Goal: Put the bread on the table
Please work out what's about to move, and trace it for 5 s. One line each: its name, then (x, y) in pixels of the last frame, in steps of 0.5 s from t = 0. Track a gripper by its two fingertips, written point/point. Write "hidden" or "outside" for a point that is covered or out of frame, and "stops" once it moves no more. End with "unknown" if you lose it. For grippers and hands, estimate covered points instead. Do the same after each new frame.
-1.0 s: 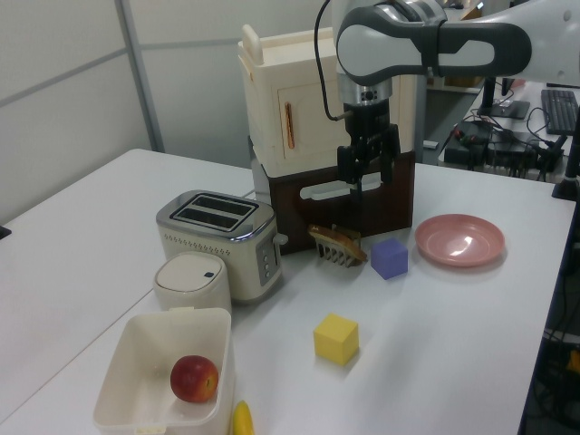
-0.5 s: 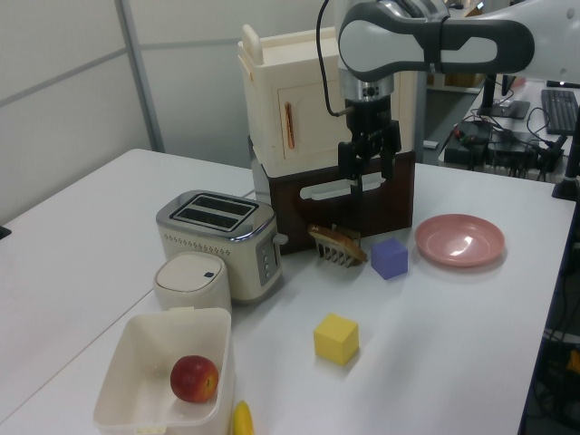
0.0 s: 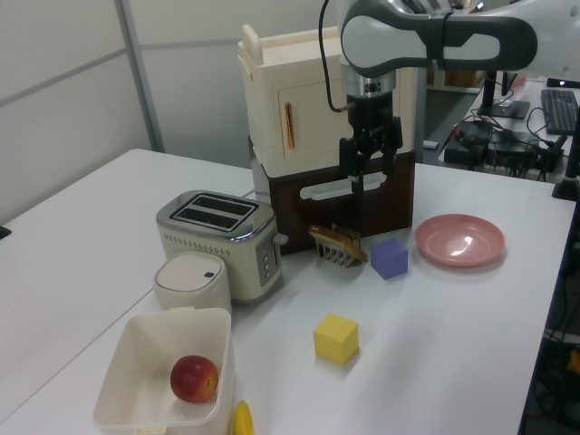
gripper: (389, 175)/(360, 192) (393, 168)/(364, 185) (394, 168)/(365, 185) (394, 168)/(365, 185) (394, 168)/(365, 185) (394, 168)/(365, 185) (383, 184)/(356, 203) (337, 254)/(310, 281) (296, 380)/(266, 429) outside outside

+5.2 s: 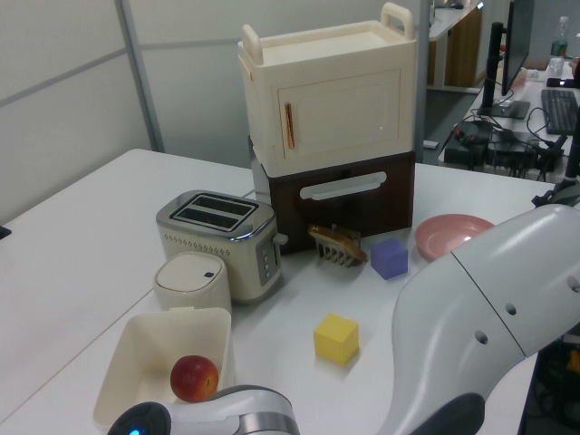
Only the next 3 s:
golden bread loaf: hidden hidden (269, 361) (315, 354) (266, 388) stops
gripper: outside outside (301, 350)/(297, 355) (343, 303)/(332, 319) (359, 230)/(329, 256) (389, 171)/(358, 189) (393, 167)/(362, 184)

